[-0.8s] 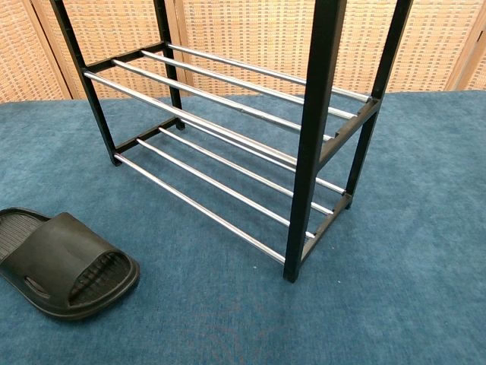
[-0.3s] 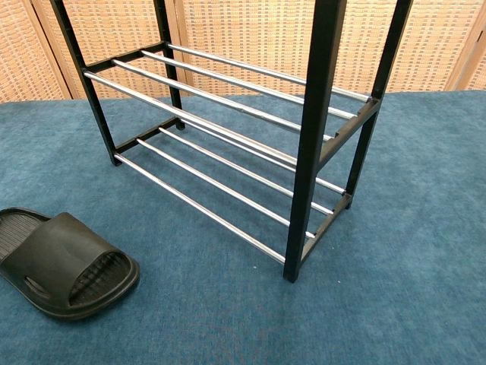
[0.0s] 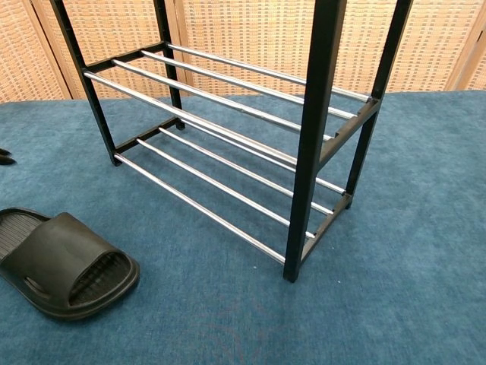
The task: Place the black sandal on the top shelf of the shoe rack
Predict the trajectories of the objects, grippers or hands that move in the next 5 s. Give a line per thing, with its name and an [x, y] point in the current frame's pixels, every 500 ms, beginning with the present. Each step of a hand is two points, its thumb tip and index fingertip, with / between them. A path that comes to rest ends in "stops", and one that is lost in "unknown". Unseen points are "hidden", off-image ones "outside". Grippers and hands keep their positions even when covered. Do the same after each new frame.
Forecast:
black sandal: [58, 262] [58, 262] [60, 258] [24, 209] [11, 81] [52, 59] [88, 58] [115, 59] [120, 46] [159, 55] [159, 56]
five-fingered robot hand: [0, 217]/[15, 161] [0, 255]/[59, 200] [0, 274]/[65, 218] outside outside outside outside [94, 103]/[92, 49] [104, 89]/[94, 40] [132, 70]/[119, 15] [114, 69]/[118, 13]

